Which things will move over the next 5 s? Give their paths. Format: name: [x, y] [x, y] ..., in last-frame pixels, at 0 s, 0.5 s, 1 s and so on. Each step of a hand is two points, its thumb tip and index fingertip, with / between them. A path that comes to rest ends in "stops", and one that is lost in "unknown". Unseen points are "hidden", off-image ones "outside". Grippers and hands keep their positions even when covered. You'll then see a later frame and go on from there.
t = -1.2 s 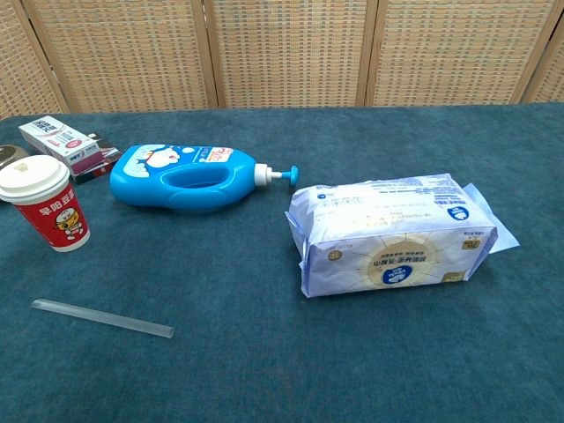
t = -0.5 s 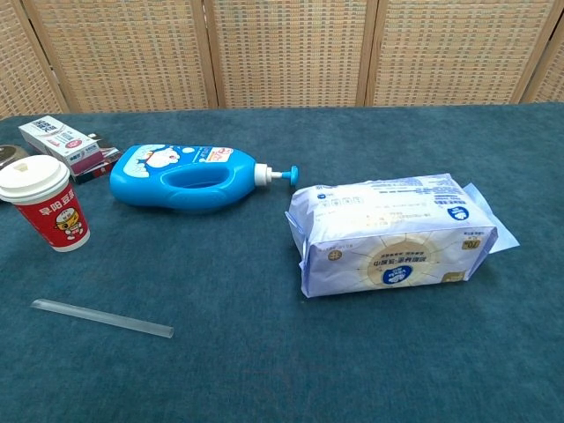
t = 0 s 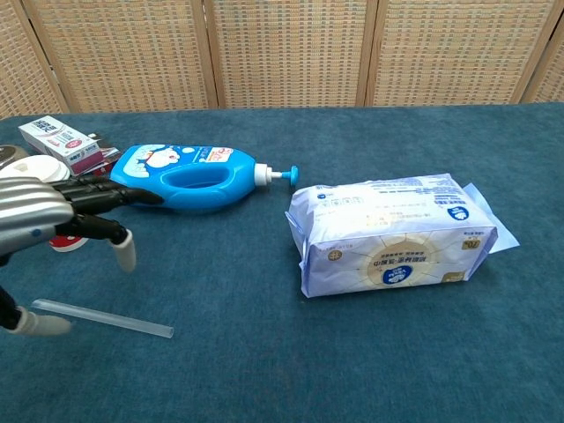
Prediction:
clear plastic straw: [102, 318] [102, 318] [102, 318] [102, 318] [102, 318] [103, 315] [105, 301] [105, 199] [56, 94] [5, 81] hidden
five-fingered robot hand: [69, 326]/[129, 269] [121, 328]/[158, 293] [138, 332]/[165, 307] [147, 337]/[170, 315] [151, 340]/[173, 320] [152, 339]/[170, 323] [152, 330]/[161, 319] [133, 186]/[137, 171] [89, 51]/[90, 35] outside outside

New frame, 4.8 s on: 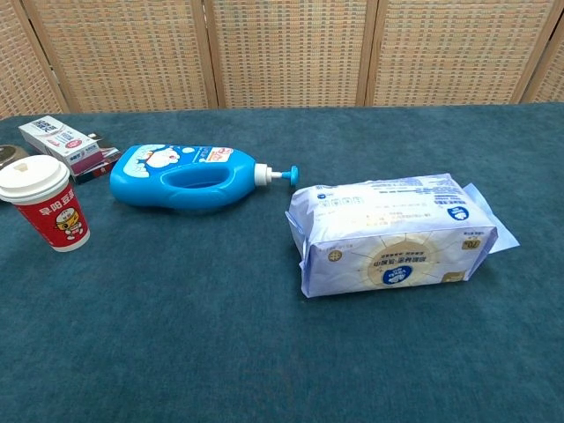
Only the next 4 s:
clear plastic straw: hidden [3, 143] [4, 134] [4, 134] [6, 138] [11, 147] [17, 157] stops
five-fingered robot hand: outside outside outside outside [0, 71]/[0, 59] [1, 111]/[4, 101] [6, 125]/[13, 116] outside outside

